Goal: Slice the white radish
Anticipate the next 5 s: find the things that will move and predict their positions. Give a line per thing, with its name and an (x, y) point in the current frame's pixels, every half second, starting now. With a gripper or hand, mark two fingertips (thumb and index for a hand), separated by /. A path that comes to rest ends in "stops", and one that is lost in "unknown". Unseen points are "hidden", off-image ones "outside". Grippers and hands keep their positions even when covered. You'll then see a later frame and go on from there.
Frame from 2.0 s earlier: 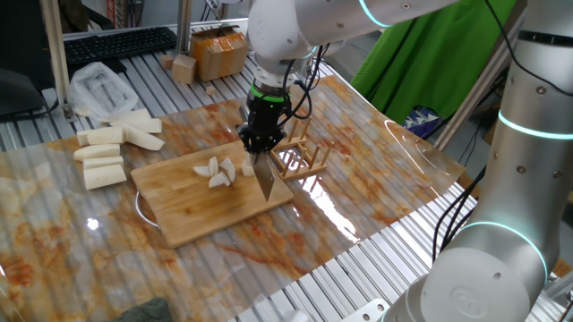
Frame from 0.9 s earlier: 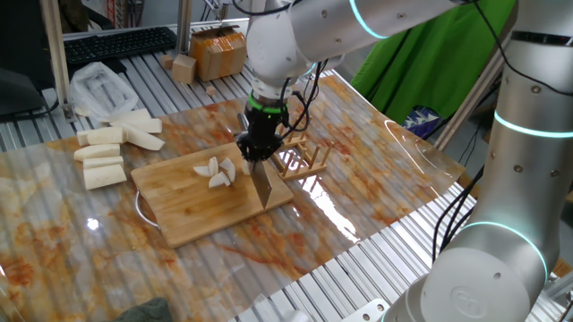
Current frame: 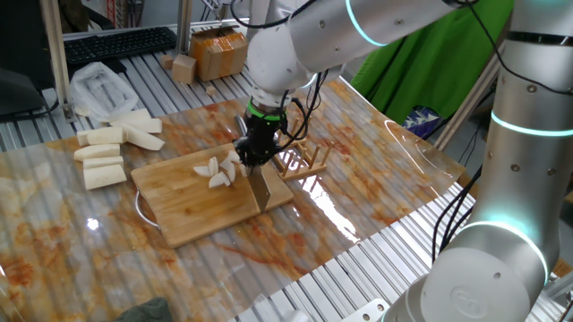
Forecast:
steel cleaver: (253, 174) (255, 169) (256, 163) (261, 162) (260, 163) (260, 166) (257, 170) (257, 171) (255, 170) (254, 167) (258, 164)
gripper: (249, 173)/(249, 173) (249, 168)/(249, 168) (251, 163)/(252, 163) (255, 162)/(255, 162) (256, 162)/(256, 162) (253, 168)/(253, 168) (251, 170)/(252, 170) (252, 169)/(252, 169) (250, 172)/(251, 172) (248, 167)/(248, 167) (254, 161)/(254, 161)

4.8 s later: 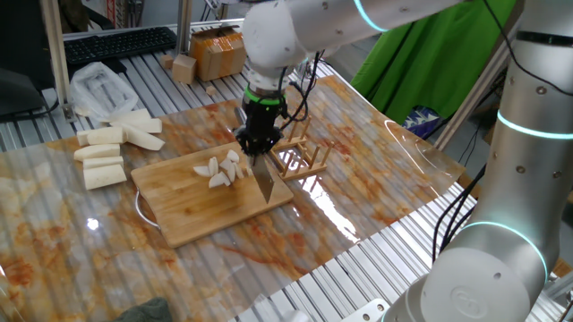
steel cleaver: (257, 165) (259, 164) (261, 163) (261, 165) (261, 167) (260, 167) (256, 169) (254, 165) (253, 161) (250, 156) (248, 151)
white radish chunk: (252, 167) (252, 167) (252, 167) (252, 167) (252, 167) (251, 167) (246, 167) (244, 162) (242, 157) (240, 152) (238, 148)
gripper: (252, 164)/(252, 164) (257, 161)/(257, 161) (257, 162)/(257, 161) (255, 167)/(255, 167) (256, 165)/(257, 165) (253, 170)/(254, 170) (252, 170)/(253, 170) (250, 166)/(250, 166) (246, 161)/(246, 161) (245, 155)/(245, 155) (242, 152)/(243, 152)

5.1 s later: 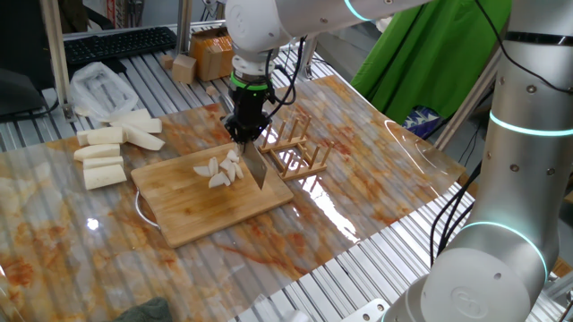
steel cleaver: (247, 150) (246, 146) (247, 148) (245, 146) (245, 145) (245, 143) (244, 141) (237, 141) (231, 134) (234, 131) (251, 121)
white radish chunk: (237, 147) (238, 142) (239, 144) (237, 143) (233, 144) (225, 150) stops
human hand: outside (165, 38)/(165, 48) (227, 96)/(229, 108) (232, 102)/(232, 123) (233, 108)/(233, 133) (228, 120)/(229, 139) (223, 125)/(229, 138) (198, 132)/(217, 135) (203, 140)/(218, 139) (194, 96)/(212, 89) outside
gripper: (242, 151)/(242, 150) (239, 147)/(240, 147) (241, 146)/(241, 146) (239, 145)/(240, 145) (237, 143)/(238, 143) (237, 142)/(238, 142) (236, 141)/(236, 140) (226, 141)/(227, 141) (221, 133)/(221, 133) (225, 133)/(225, 133) (247, 119)/(248, 119)

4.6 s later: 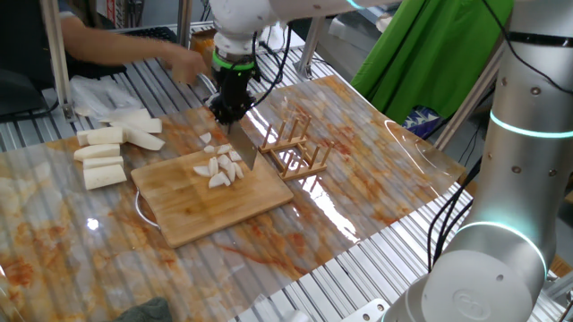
steel cleaver: (235, 131) (255, 119) (274, 107) (281, 107) (284, 110) (288, 114) (287, 120) (287, 126) (286, 133) (284, 138) (280, 141)
human hand: (192, 84)/(210, 76) outside outside outside outside (93, 27)/(108, 23) stops
gripper: (225, 133)/(225, 133) (247, 119)/(248, 119) (267, 110)/(268, 110) (278, 105)/(279, 105) (281, 110)/(281, 110) (281, 117)/(282, 117) (282, 122)/(282, 122) (279, 128)/(279, 128) (277, 136)/(278, 136) (275, 141)/(275, 141) (274, 145)/(274, 144)

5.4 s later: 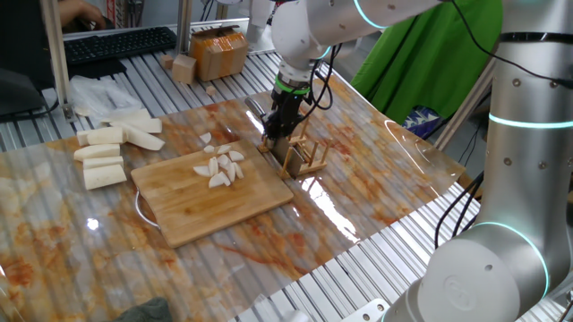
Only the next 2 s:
human hand: (92, 27)/(105, 24) (93, 27)/(106, 24) (93, 27)/(107, 24) (106, 25)/(122, 23) (119, 23)/(136, 21)
gripper: (273, 145)/(274, 144) (268, 144)/(280, 142) (272, 138)/(283, 135) (271, 128)/(282, 125) (259, 120)/(262, 119)

